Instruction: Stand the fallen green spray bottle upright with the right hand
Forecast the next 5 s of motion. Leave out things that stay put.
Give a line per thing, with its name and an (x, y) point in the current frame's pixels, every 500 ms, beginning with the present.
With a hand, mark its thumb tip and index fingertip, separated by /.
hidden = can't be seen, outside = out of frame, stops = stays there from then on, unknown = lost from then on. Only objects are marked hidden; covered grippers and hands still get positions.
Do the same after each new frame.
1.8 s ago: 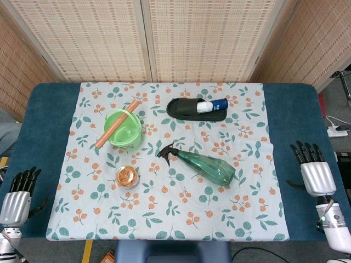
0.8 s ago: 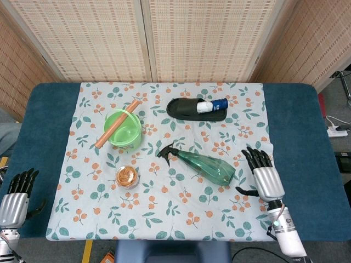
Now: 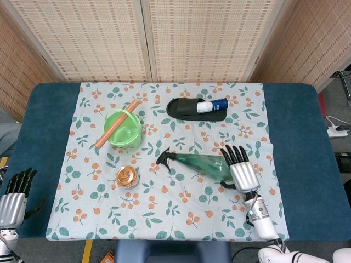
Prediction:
green spray bottle: (202, 164) (204, 158) (205, 156) (205, 156) (205, 156) (205, 156) (205, 156) (205, 158) (205, 162) stops
right robot hand: (220, 182)/(221, 149) (232, 169)/(231, 136) (235, 160)/(233, 128) (223, 165)/(218, 131) (199, 169)/(190, 137) (184, 170)/(175, 141) (181, 169)/(173, 145) (180, 168)/(176, 148) (179, 167)/(176, 151) (179, 166)/(176, 151) (177, 163)/(175, 149)

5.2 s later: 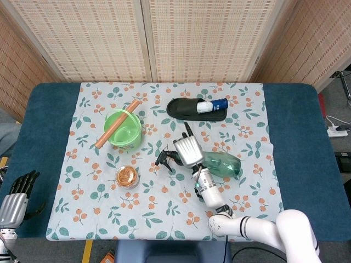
right robot hand: (177, 162)/(175, 147) (179, 152)/(185, 141) (190, 152)/(197, 142) (196, 153)/(203, 144) (198, 157)/(205, 148) (201, 162)/(208, 150) (202, 164)/(206, 148) (197, 170)/(199, 137) (197, 178)/(199, 138) (208, 177)/(213, 135) (226, 181)/(233, 138)

